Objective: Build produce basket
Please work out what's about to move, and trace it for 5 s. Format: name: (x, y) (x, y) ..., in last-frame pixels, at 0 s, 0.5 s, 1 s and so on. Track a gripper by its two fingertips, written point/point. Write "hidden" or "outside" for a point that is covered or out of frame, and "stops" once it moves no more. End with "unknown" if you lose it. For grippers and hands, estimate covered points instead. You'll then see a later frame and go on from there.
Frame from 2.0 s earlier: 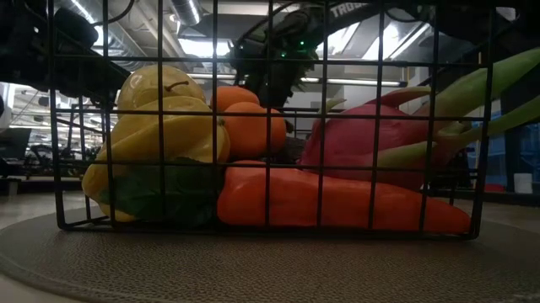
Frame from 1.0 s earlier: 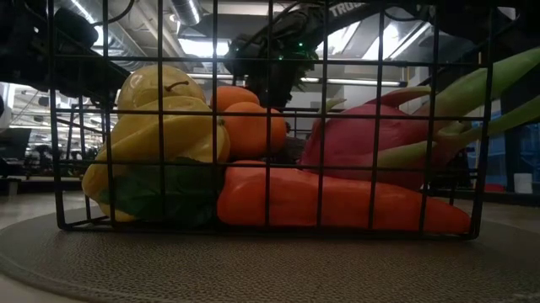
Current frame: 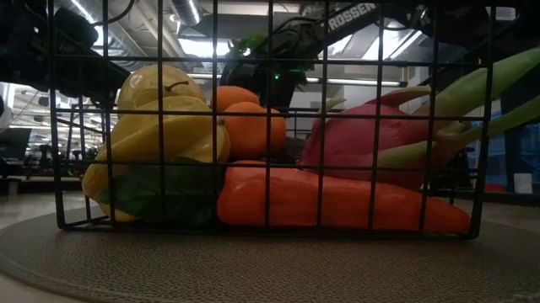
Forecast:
green husked corn: hidden hidden hidden (263, 86) (272, 43) (315, 6) (335, 22) (361, 54) (347, 54) (344, 61) (346, 72)
black wire basket: (272, 118) (272, 118) (272, 118) (272, 118) (272, 118) (272, 118) (272, 118) (272, 118) (272, 118) (254, 117) (233, 116)
orange carrot with leaves: (289, 197) (289, 197) (289, 197) (289, 197) (289, 197) (289, 197) (289, 197) (289, 197) (289, 197) (271, 197) (248, 198)
pink dragon fruit: (401, 135) (401, 135) (401, 135) (401, 135) (401, 135) (401, 135) (401, 135) (401, 135) (401, 135) (391, 135) (378, 136)
yellow starfruit: (155, 150) (155, 150) (155, 150) (155, 150) (155, 150) (155, 150) (155, 150) (151, 148) (150, 147) (131, 145) (108, 143)
yellow pear: (161, 104) (161, 104) (161, 104) (161, 104) (161, 104) (161, 104) (161, 104) (160, 105) (159, 106) (147, 107) (132, 109)
cluster of oranges: (246, 124) (246, 124) (246, 124) (246, 124) (246, 124) (246, 124) (246, 124) (246, 128) (245, 128) (232, 131) (216, 135)
robot's right gripper: (235, 178)/(246, 178) (236, 182)/(243, 182) (233, 160)/(233, 160) (236, 87)/(236, 87) (251, 46)/(251, 46) (307, 14)/(307, 14) (324, 16)/(324, 17) (322, 75)/(323, 75) (288, 70)/(288, 70) (294, 109)/(295, 109) (280, 133)/(281, 133)

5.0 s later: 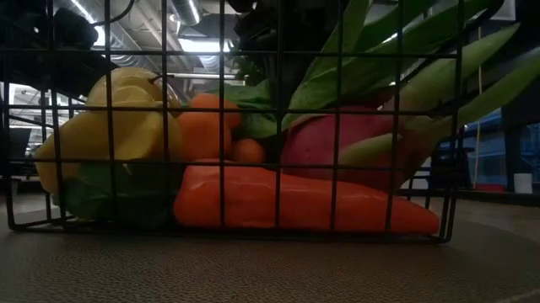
green husked corn: (346, 72) (356, 72) (367, 72) (370, 71) (370, 71) (365, 69) (362, 67) (360, 67) stops
black wire basket: (233, 116) (251, 116) (269, 116) (271, 116) (271, 116) (266, 116) (262, 116) stops
orange carrot with leaves: (248, 198) (266, 198) (284, 198) (285, 198) (285, 198) (281, 197) (279, 197) stops
pink dragon fruit: (378, 136) (390, 136) (402, 136) (404, 135) (404, 135) (399, 135) (396, 135) stops
yellow starfruit: (108, 143) (126, 144) (143, 144) (141, 143) (141, 143) (140, 144) (138, 144) (136, 145) stops
yellow pear: (132, 109) (146, 109) (159, 110) (159, 110) (159, 110) (156, 109) (154, 108) (154, 110) stops
cluster of oranges: (216, 135) (228, 136) (240, 136) (240, 136) (240, 136) (239, 134) (238, 133) stops
robot's right gripper: (280, 133)/(281, 133) (308, 145)/(309, 145) (288, 129)/(292, 131) (292, 123)/(296, 127) (291, 123)/(296, 126) (282, 123)/(296, 131) (262, 70)/(281, 87) (264, 41)/(285, 63) (265, 52)/(290, 78) (240, 31)/(267, 62) (257, 4)/(280, 30)

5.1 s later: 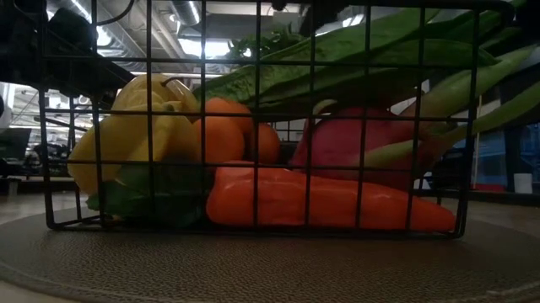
green husked corn: (356, 69) (356, 69) (353, 80) (346, 83) (345, 75) (344, 71) (344, 71) (344, 71) (347, 71) (355, 71) (358, 72)
black wire basket: (259, 117) (259, 117) (257, 117) (249, 117) (248, 117) (247, 117) (247, 117) (247, 117) (251, 117) (260, 118) (264, 118)
orange carrot with leaves: (276, 196) (276, 196) (274, 196) (266, 196) (265, 196) (264, 196) (264, 196) (264, 196) (268, 196) (277, 197) (280, 197)
cluster of oranges: (235, 135) (235, 135) (230, 140) (225, 142) (225, 138) (225, 136) (225, 136) (225, 136) (228, 137) (236, 137) (239, 137)
robot's right gripper: (272, 21)/(294, 41) (256, 67)/(277, 73) (238, 98)/(260, 101) (231, 109)/(253, 111) (262, 72)/(282, 73) outside/(147, 9) outside/(79, 27) (47, 23)/(75, 47) (83, 73)/(106, 86) (97, 72)/(118, 84) (97, 17)/(120, 37)

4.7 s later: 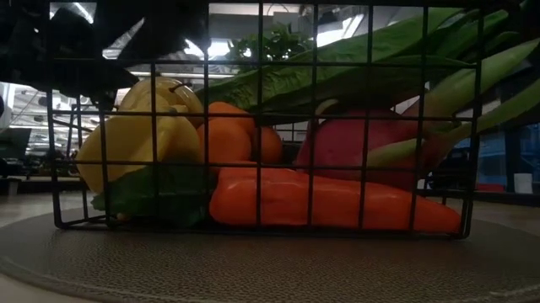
robot's right gripper: (99, 52)/(120, 66) (95, 1)/(118, 24) outside (290, 12)/(291, 21) (346, 61)/(345, 67) (373, 83)/(371, 90) (397, 96)/(388, 102) (423, 76)/(408, 85) (429, 72)/(412, 81) stops

